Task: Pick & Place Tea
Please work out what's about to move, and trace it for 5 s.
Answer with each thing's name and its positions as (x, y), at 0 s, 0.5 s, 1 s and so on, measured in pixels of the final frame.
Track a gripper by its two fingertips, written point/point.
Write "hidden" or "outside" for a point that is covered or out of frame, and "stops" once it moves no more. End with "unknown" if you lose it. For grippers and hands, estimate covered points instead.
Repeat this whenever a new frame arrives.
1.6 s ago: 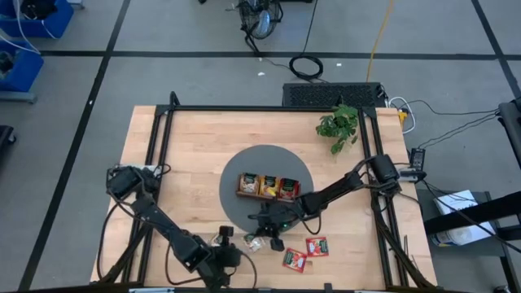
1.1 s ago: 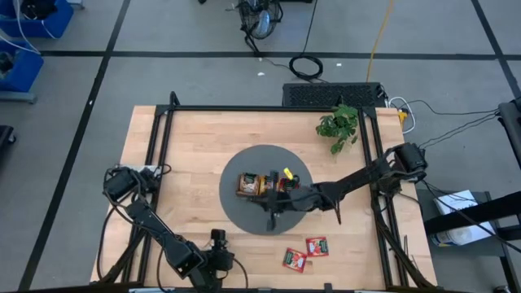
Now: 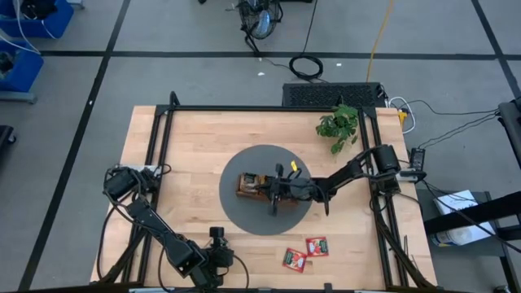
robot's right gripper: (254, 186)/(254, 186) (254, 186)/(254, 186) (255, 185)/(255, 185) (252, 188)/(252, 188) (255, 184)/(255, 184) (254, 187)/(255, 181) (250, 184)/(251, 177) (248, 179)/(249, 179) (247, 178)/(247, 178) (249, 181)/(249, 181) (284, 211)/(284, 211)

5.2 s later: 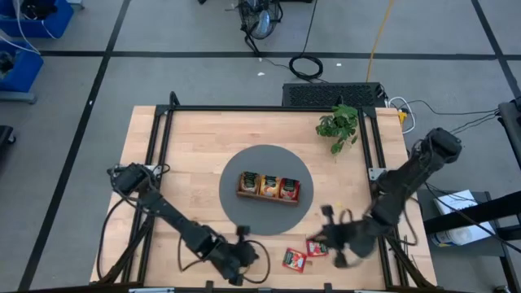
red tea bag: (295, 260) (295, 260) (295, 260) (293, 259) (291, 259) (287, 256) (277, 246) (276, 248) (278, 246) stops
robot's left gripper: (258, 257)/(258, 258) (280, 243)/(280, 243) (274, 250)/(274, 250) (274, 250)/(274, 251) (270, 261)/(270, 262) (270, 261)/(270, 261) (269, 260)/(268, 261) (266, 257)/(266, 257) (269, 249)/(269, 249) (268, 251)/(268, 252) (270, 242)/(270, 248)
robot's right gripper: (308, 238)/(308, 238) (321, 258)/(321, 258) (310, 274)/(310, 274) (300, 263)/(300, 263) (297, 263)/(297, 263) (289, 269)/(289, 269) (272, 244)/(272, 244) (279, 259)/(279, 259) (281, 272)/(281, 272) (285, 255)/(285, 255) (292, 246)/(292, 246)

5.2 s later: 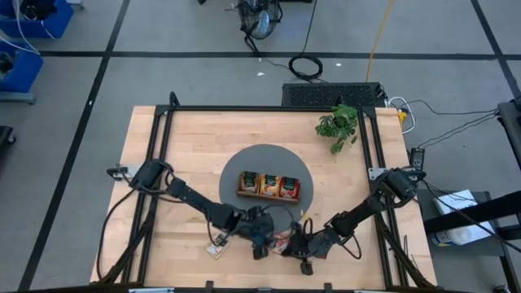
white and green tea bag: (250, 182) (248, 185) (245, 188) (241, 191) stops
wooden tea organizer: (269, 187) (267, 190) (265, 192) (262, 193) stops
round gray turntable: (266, 189) (265, 191) (262, 193) (259, 196) stops
robot's left gripper: (272, 231)/(273, 242) (267, 227)/(271, 241) (267, 235)/(269, 247) (271, 236)/(272, 247) (274, 237)/(274, 242) (277, 241)/(277, 241) (275, 243)/(275, 244) (277, 244)/(277, 244) (279, 241)/(279, 241) (281, 238)/(281, 239) (281, 235)/(281, 241)
robot's right gripper: (292, 246)/(292, 246) (290, 248)/(290, 248) (290, 248)/(290, 248) (287, 243)/(287, 243) (287, 241)/(287, 241) (286, 246)/(286, 246) (296, 254)/(294, 244) (287, 245)/(285, 235) (285, 243)/(282, 234) (284, 239)/(283, 237) (285, 238)/(285, 238)

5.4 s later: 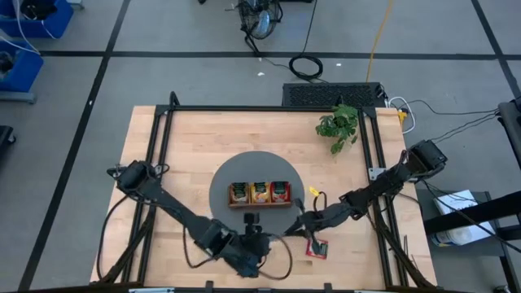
red tea bag: (279, 236) (280, 208) (280, 190) stops
robot's left gripper: (272, 235)/(271, 248) (258, 252)/(258, 254) (256, 252)/(256, 253) stops
robot's right gripper: (283, 235)/(283, 235) (288, 198)/(288, 198) (280, 189)/(280, 189) (283, 189)/(283, 189) (283, 193)/(283, 193) (284, 193)/(286, 187) (279, 199)/(280, 193) (278, 197)/(278, 191) (280, 197)/(280, 191) (278, 196)/(278, 195) (283, 189)/(283, 189)

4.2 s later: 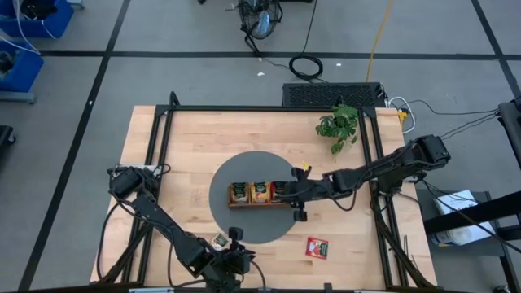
white and green tea bag: (218, 243) (218, 243) (218, 243) (218, 243) (218, 243) (218, 244) (219, 243) (223, 240) (226, 237) (229, 233) (228, 228)
robot's left gripper: (256, 253)/(256, 256) (254, 252)/(254, 255) (255, 252)/(254, 255) (257, 252)/(256, 254) (256, 253)/(255, 256) (255, 254)/(255, 257) (253, 255)/(252, 258) (220, 246)/(221, 248) (211, 249)/(212, 251) (219, 241)/(220, 243) (225, 240)/(226, 243)
robot's right gripper: (280, 199)/(280, 194) (278, 194)/(278, 194) (288, 189)/(288, 189) (282, 195)/(282, 195) (281, 192)/(281, 192) (282, 196)/(284, 187) (301, 226)/(301, 218) (285, 241)/(284, 240) (282, 246)/(282, 246) (282, 245)/(282, 245) (269, 246)/(269, 246)

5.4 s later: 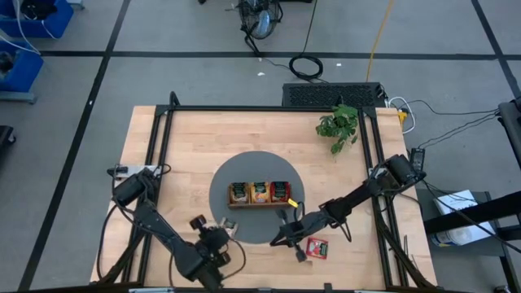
white and green tea bag: (228, 229) (230, 230) (240, 238) (243, 239) (243, 238) (244, 237) (245, 239) (246, 243) (251, 221) (247, 195) (244, 194)
robot's left gripper: (220, 227)/(221, 229) (230, 231)/(231, 233) (238, 241)/(239, 243) (240, 237)/(241, 240) (239, 236)/(239, 239) (239, 237)/(240, 240) (241, 238)/(241, 240) (241, 241)/(242, 244) (230, 246)/(230, 248) stops
robot's right gripper: (269, 245)/(269, 245) (271, 244)/(271, 244) (271, 242)/(271, 242) (255, 245)/(255, 243) (249, 232)/(249, 226) (250, 235)/(250, 230) (250, 233)/(250, 233) (251, 237)/(251, 237) (255, 217)/(255, 217) (250, 192)/(250, 192) (248, 192)/(248, 192)

